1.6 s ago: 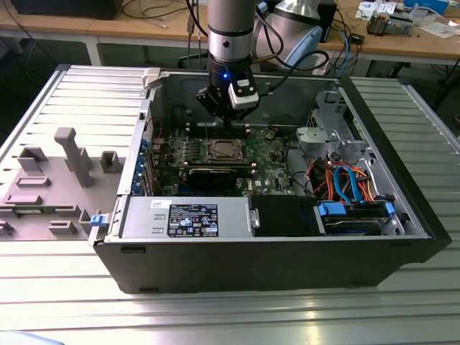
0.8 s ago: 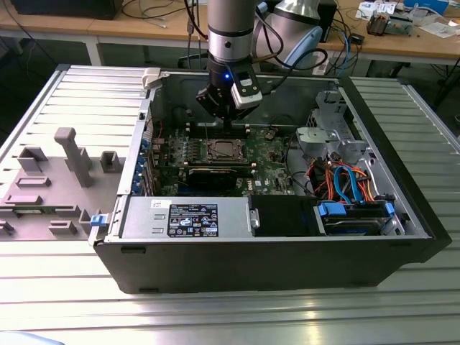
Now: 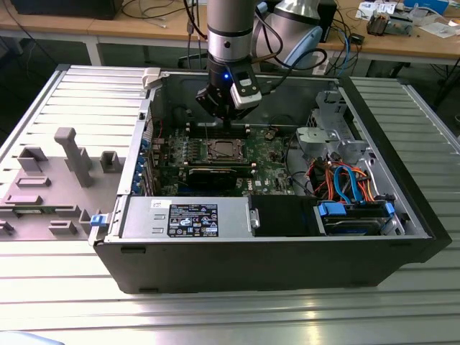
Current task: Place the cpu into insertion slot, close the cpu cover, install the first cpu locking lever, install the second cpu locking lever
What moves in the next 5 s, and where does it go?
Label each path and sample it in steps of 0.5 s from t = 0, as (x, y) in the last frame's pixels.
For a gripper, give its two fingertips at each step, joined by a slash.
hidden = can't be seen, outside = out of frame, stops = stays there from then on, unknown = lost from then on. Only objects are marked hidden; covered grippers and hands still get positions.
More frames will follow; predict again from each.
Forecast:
gripper: (226, 131)/(226, 131) (224, 131)/(224, 131) (224, 131)/(224, 131) (224, 131)/(224, 131) (224, 131)/(224, 131) (221, 131)/(221, 131) (213, 130)/(213, 130) stops

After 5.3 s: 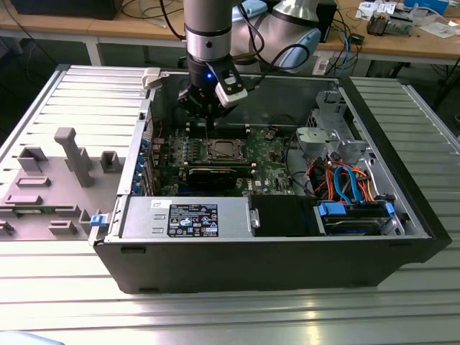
gripper: (210, 130)/(210, 130) (210, 130)/(210, 130) (210, 130)/(210, 130) (204, 130)/(204, 130) (202, 130)/(202, 130) (200, 129)/(200, 129) (200, 126)/(200, 126) stops

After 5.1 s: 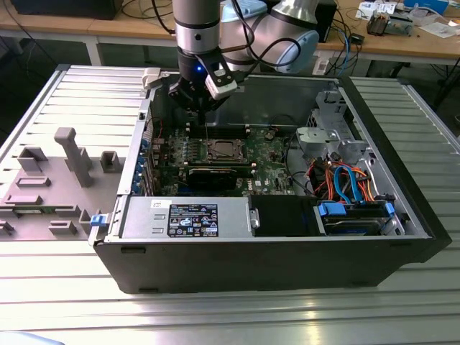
metal cpu locking lever: (206, 131) (207, 131) (207, 131) (208, 131) (211, 131) (216, 132) (221, 132) stops

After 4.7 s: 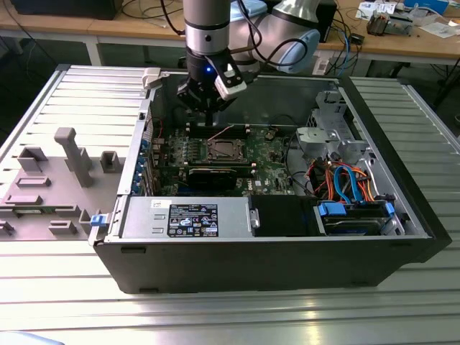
gripper: (209, 124)/(209, 124) (210, 125)/(210, 125) (211, 125)/(211, 125) (212, 125)/(211, 125) (215, 127)/(214, 127) (218, 128)/(218, 128) (219, 129)/(219, 129) (220, 129)/(220, 129) (221, 129)/(221, 129) stops

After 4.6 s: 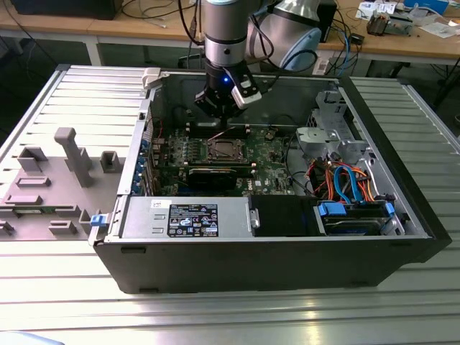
gripper: (223, 129)/(223, 129) (225, 130)/(224, 130) (225, 131)/(225, 131) (227, 132)/(227, 132) (229, 134)/(229, 134) (230, 135)/(230, 135) stops

